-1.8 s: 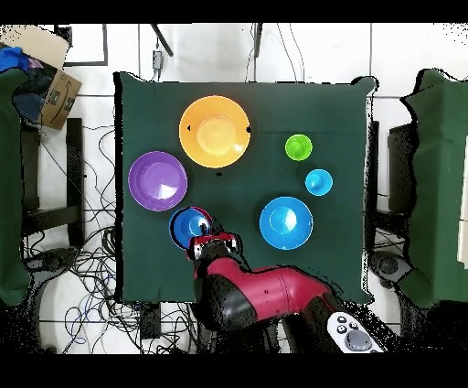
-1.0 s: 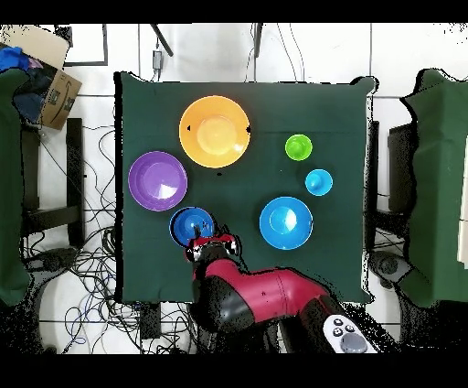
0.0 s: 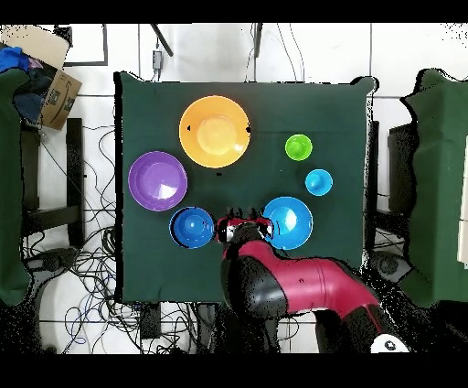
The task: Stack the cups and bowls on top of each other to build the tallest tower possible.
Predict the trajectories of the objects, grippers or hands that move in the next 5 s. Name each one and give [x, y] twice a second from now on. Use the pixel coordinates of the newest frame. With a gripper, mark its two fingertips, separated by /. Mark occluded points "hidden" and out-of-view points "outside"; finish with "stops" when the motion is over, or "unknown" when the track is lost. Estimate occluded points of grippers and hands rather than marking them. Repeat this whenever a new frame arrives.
large blue bowl: [286, 223] [286, 223] [286, 223] [286, 223] [286, 223] [286, 223] [287, 222] [291, 218] [301, 211] [304, 209] [304, 209]
light blue cup: [319, 182] [319, 182] [319, 182] [319, 182] [319, 182] [319, 182] [319, 182] [319, 182] [324, 173] [334, 162] [340, 163]
gripper: [236, 205]/[252, 205] [245, 179]/[261, 179] [256, 174]/[272, 175] [266, 193]/[281, 195] [260, 201]/[274, 203] [251, 206]/[265, 206] [243, 217]/[257, 217] [252, 227]/[265, 227] [270, 218]/[284, 219] [281, 209]/[295, 211] [273, 208]/[287, 209]

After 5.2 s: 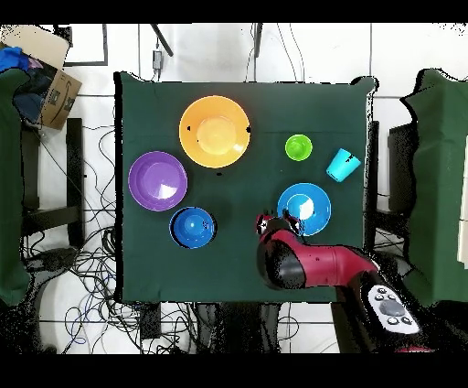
light blue cup: [343, 165] [350, 171] [358, 180] [364, 190] [365, 192] [365, 191] [363, 189] [361, 186] stops
gripper: [268, 209]/[282, 209] [265, 212]/[279, 212] [272, 215]/[286, 215] [280, 215]/[294, 216] [277, 214]/[291, 214] [278, 210]/[291, 211] [286, 197]/[300, 198] [282, 191]/[297, 192] [270, 196]/[284, 196] [271, 210]/[284, 210] [278, 220]/[291, 220]

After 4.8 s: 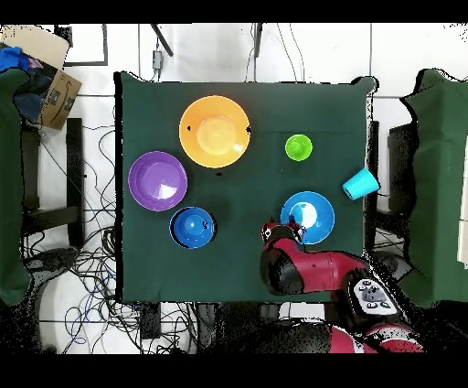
large blue bowl: [308, 217] [308, 217] [304, 227] [313, 222] [320, 222] [330, 219] [334, 218] [332, 218] [327, 219] [318, 218] [313, 214]
gripper: [276, 216]/[289, 217] [279, 227]/[292, 227] [281, 230]/[290, 230] [290, 225]/[290, 225] [295, 218]/[295, 218] [305, 210]/[305, 210] [308, 209]/[308, 209] [306, 210]/[306, 210] [298, 214]/[298, 214] [287, 212]/[287, 212] [283, 207]/[283, 207]

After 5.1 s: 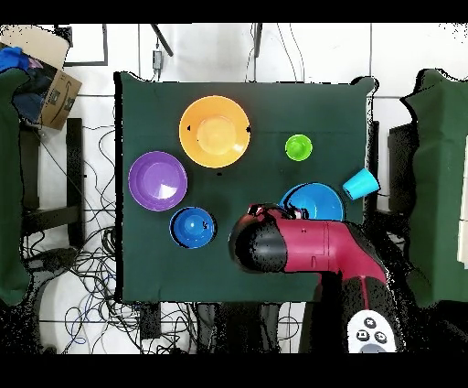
large blue bowl: [312, 213] [314, 209] [313, 202] [308, 198] [297, 203] [288, 202] [275, 197] [258, 190] [254, 188] [249, 187] [245, 193]
gripper: [283, 206]/[283, 206] [284, 202]/[284, 202] [285, 194]/[285, 194] [282, 191]/[282, 191] [269, 199]/[269, 199] [262, 201]/[262, 201] [246, 196]/[246, 196] [231, 188]/[231, 188] [226, 187]/[226, 187] [221, 182]/[221, 182] [216, 184]/[216, 184]

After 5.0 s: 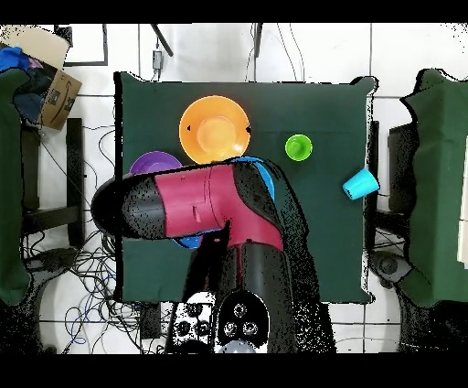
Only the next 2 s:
large blue bowl: [245, 193] [240, 200] [233, 205] [226, 210] [221, 215]
gripper: [217, 183]/[217, 183] [211, 189]/[211, 189] [204, 194]/[204, 194] [199, 195]/[199, 195] [194, 199]/[194, 199]

